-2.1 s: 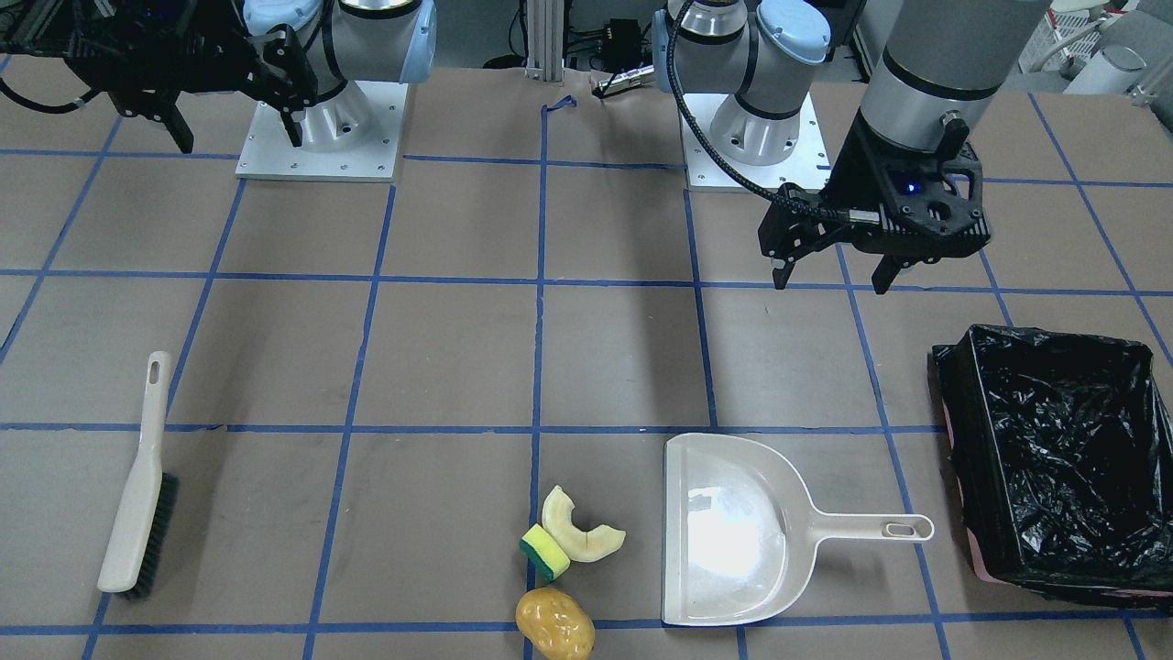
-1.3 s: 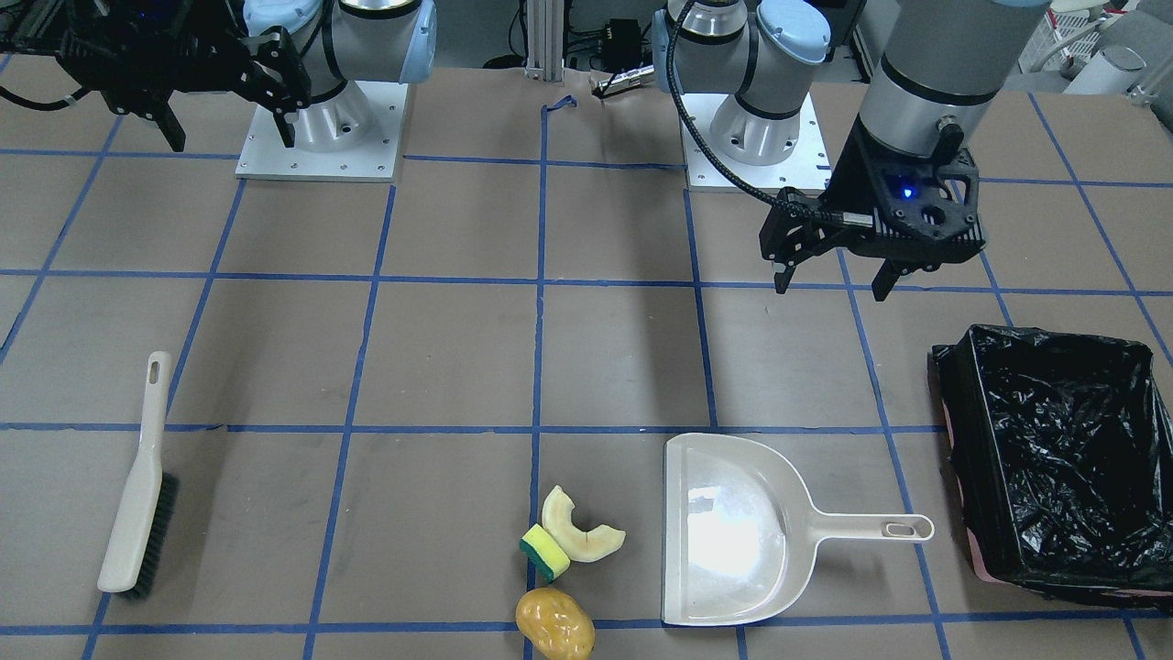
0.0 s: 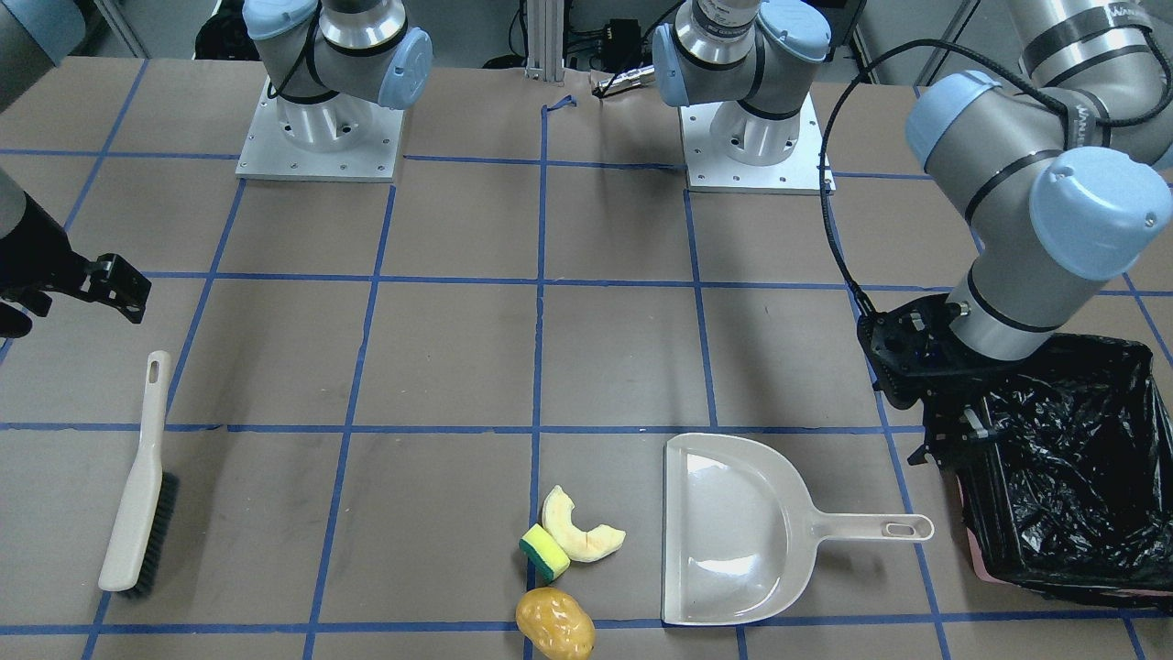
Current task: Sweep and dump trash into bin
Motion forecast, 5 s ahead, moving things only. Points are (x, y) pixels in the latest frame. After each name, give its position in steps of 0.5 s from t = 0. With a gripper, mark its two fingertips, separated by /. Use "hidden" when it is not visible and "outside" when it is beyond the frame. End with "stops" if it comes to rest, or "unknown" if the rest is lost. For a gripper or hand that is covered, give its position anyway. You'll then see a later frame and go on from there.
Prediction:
white brush with black bristles: (141, 484) (141, 484) (141, 484) (141, 484) (141, 484) (141, 484) (151, 491) (176, 506) (201, 522) (245, 539) (326, 560)
robot's left gripper: (910, 461)/(878, 394) (900, 521)/(888, 460) (905, 537)/(890, 472) (891, 541)/(876, 476) (890, 553)/(875, 489) (885, 559)/(872, 500) (877, 545)/(871, 518) stops
robot's right gripper: (140, 318)/(53, 311) (169, 357)/(90, 352) (183, 373)/(113, 371) (189, 385)/(127, 383) (191, 388)/(135, 386) (184, 390)/(139, 389) (174, 394)/(151, 393) (172, 404)/(151, 405) (202, 418)/(181, 419) (281, 444)/(259, 445) (365, 467)/(343, 468)

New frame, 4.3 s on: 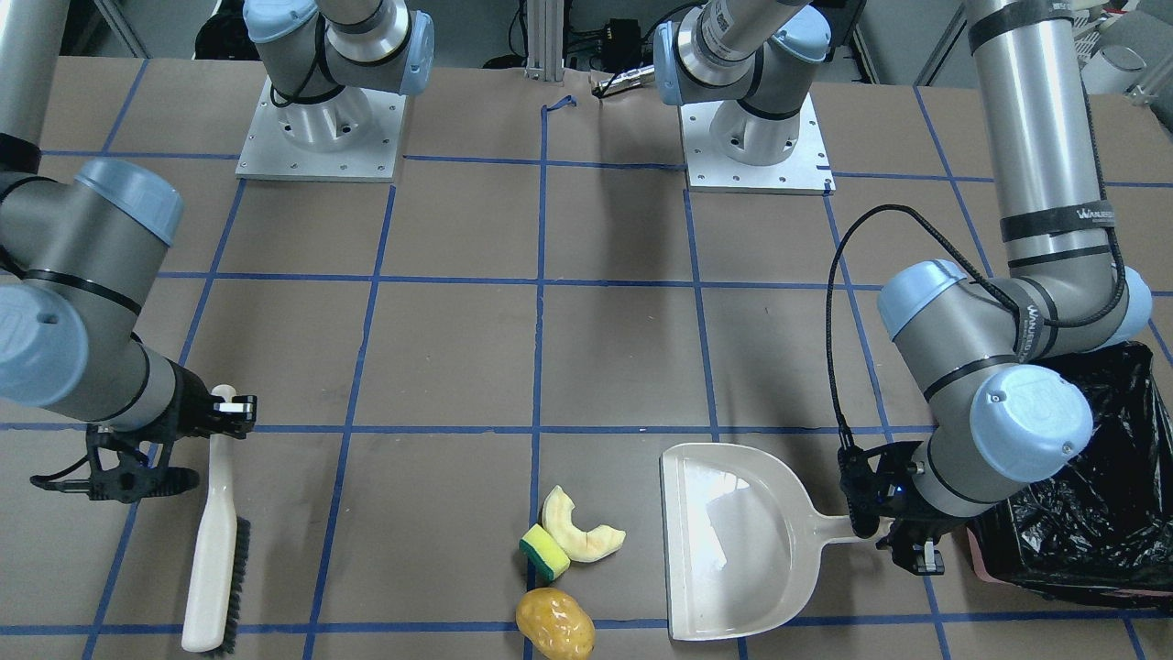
white brush with black bristles: (216, 532) (297, 553) (378, 574) (451, 589) (495, 581) (540, 571) (586, 554) (632, 536) (684, 517) (668, 516) (611, 526)
yellow-green sponge: (544, 550) (544, 550) (544, 550) (546, 550) (551, 551) (568, 549) (617, 537) (666, 525) (714, 519) (714, 528) (686, 545)
pale curved melon slice: (579, 530) (579, 530) (579, 530) (580, 530) (584, 529) (597, 524) (638, 508) (679, 492) (713, 488) stops
orange-brown potato: (554, 623) (554, 623) (554, 623) (556, 623) (568, 622) (589, 620) (633, 614) (678, 608) (735, 597) (756, 591) (754, 588)
robot's right gripper: (245, 431)/(223, 432) (338, 462)/(317, 464) (410, 468)/(389, 469) (459, 465)/(439, 467) (500, 459)/(480, 460) (543, 452)/(524, 453) (590, 441)/(571, 441) (640, 435)/(621, 435) (694, 415)/(674, 414) (721, 405)/(701, 405) (658, 408)/(637, 406)

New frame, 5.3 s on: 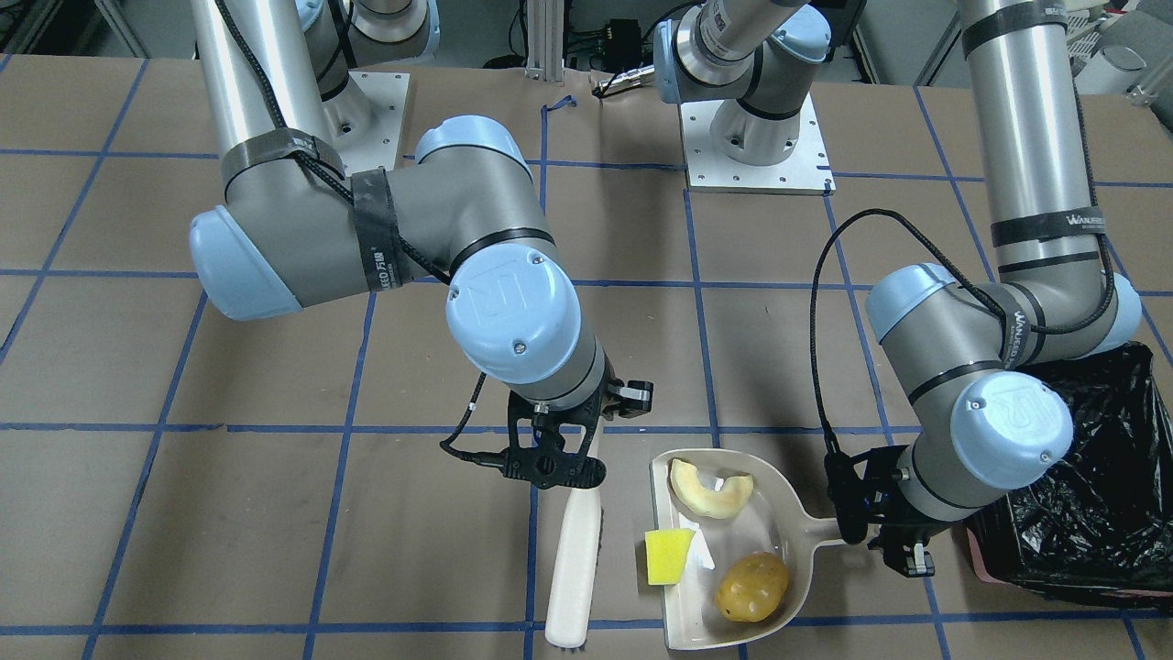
white brush with black bristles: (577, 532) (520, 548) (472, 562) (442, 570) (302, 552) (219, 533) (151, 515) (127, 506) stops
white dustpan: (762, 544) (767, 543) (783, 539) (824, 529) (906, 488) (1001, 444) (1098, 400) (1150, 368) (1171, 345) stops
yellow-green sponge: (669, 556) (674, 557) (692, 554) (734, 545) (835, 506) (948, 462) (1062, 416) (1123, 385) (1147, 363) (1136, 359) (1124, 358)
pale curved melon slice: (709, 493) (715, 492) (730, 487) (766, 476) (837, 436) (926, 397) (1019, 359) (1072, 332) (1096, 313) (1094, 304) (1097, 301)
orange-brown potato: (753, 587) (758, 583) (777, 578) (829, 569) (921, 525) (1023, 471) (1127, 415) hidden hidden (1171, 367) (1166, 376)
robot's left gripper: (872, 544)/(865, 518) (872, 544)/(865, 517) (892, 538)/(883, 511) (943, 513)/(932, 486) (1018, 456)/(1003, 431) (1122, 392)/(1101, 369) outside outside outside outside outside
robot's right gripper: (610, 409)/(588, 407) (513, 427)/(491, 425) (515, 427)/(493, 426) (473, 436)/(450, 436) (346, 435)/(323, 434) (223, 412)/(201, 411) (163, 410)/(141, 410) (169, 412)/(148, 412) (172, 412)/(151, 412) (167, 410)/(146, 410) (178, 411)/(138, 410)

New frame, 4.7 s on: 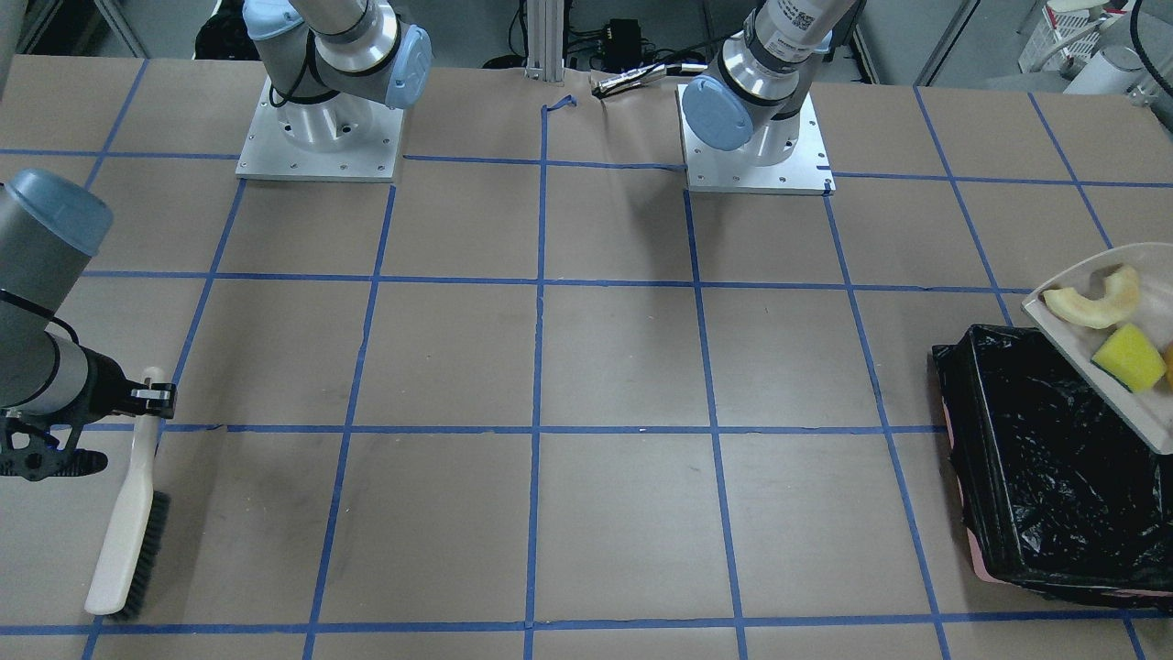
white dustpan: (1160, 341) (1165, 342) (1170, 344) (1171, 346) (1171, 349) (1171, 349) (1171, 350) (1171, 352) (1171, 354) (1171, 367) (1160, 391)
yellow-green sponge: (1129, 358) (1120, 358) (1110, 358) (1108, 358) (1113, 361) (1120, 365) (1126, 370) (1095, 387) (1059, 407) stops
pale curved melon slice: (1092, 301) (1101, 301) (1110, 302) (1118, 307) (1126, 313) (1133, 318) (1139, 322) (1080, 357) (1010, 396) stops
orange-brown potato: (1171, 367) (1159, 385) (1145, 403) (1138, 414) (1139, 418) (1141, 421) (1143, 425) (1098, 468) (1046, 516) stops
robot's right gripper: (169, 410)/(147, 410) (183, 411)/(126, 410) (174, 403)/(97, 401) (143, 346)/(55, 343) (166, 284)/(68, 284) (259, 272)/(163, 286) (280, 255)/(186, 269) (299, 254)/(206, 263) (300, 251)/(206, 258) (272, 244)/(174, 244) (295, 239)/(200, 244)

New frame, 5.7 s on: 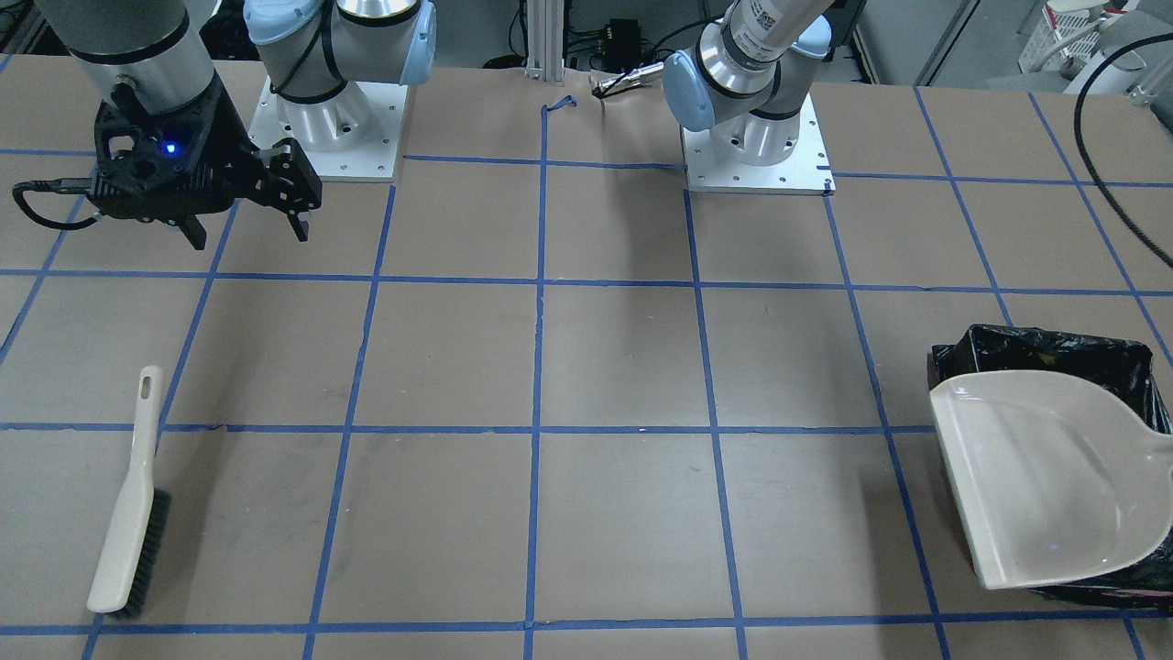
white dustpan: (1081, 473) (971, 491) (861, 510) (795, 524) (777, 533) stops
robot's left gripper: outside (1064, 522)/(1052, 492) (957, 533)/(951, 504) (905, 545)/(901, 518) (890, 545)/(885, 518) (887, 545)/(881, 515) (921, 556)/(903, 492) (918, 485)/(879, 421) (889, 369)/(817, 323) (870, 293)/(782, 275) (875, 268)/(784, 262)

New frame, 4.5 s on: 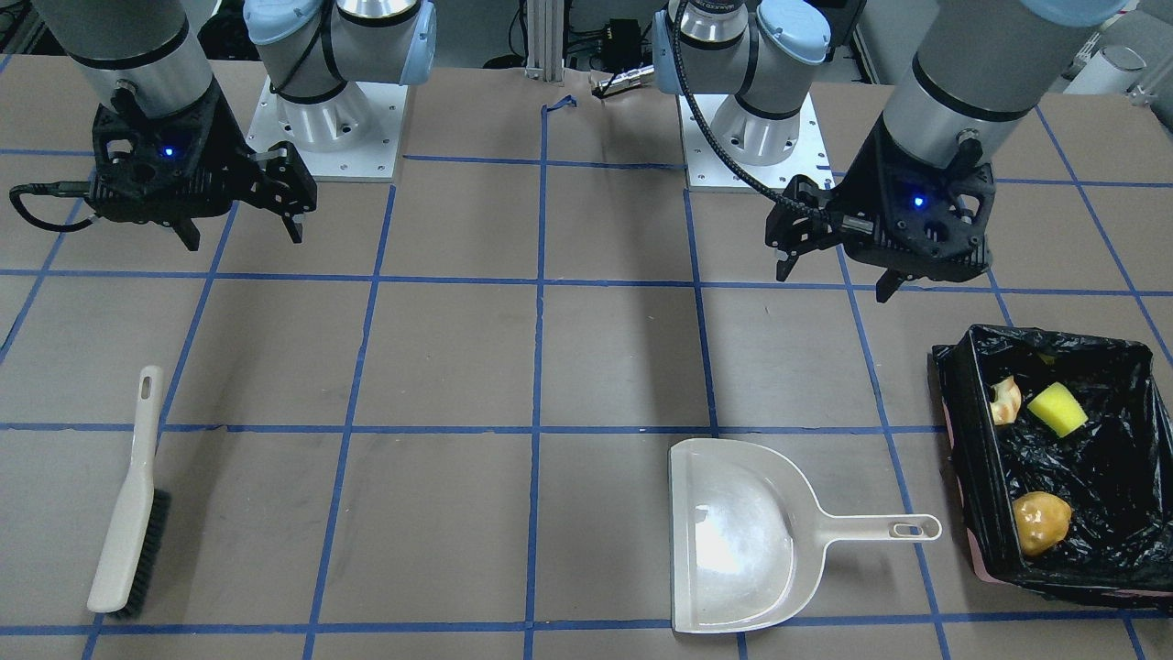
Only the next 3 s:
robot's left gripper: (871, 297)/(784, 277) (874, 269)/(784, 263) (892, 260)/(800, 256) (894, 256)/(803, 252) stops

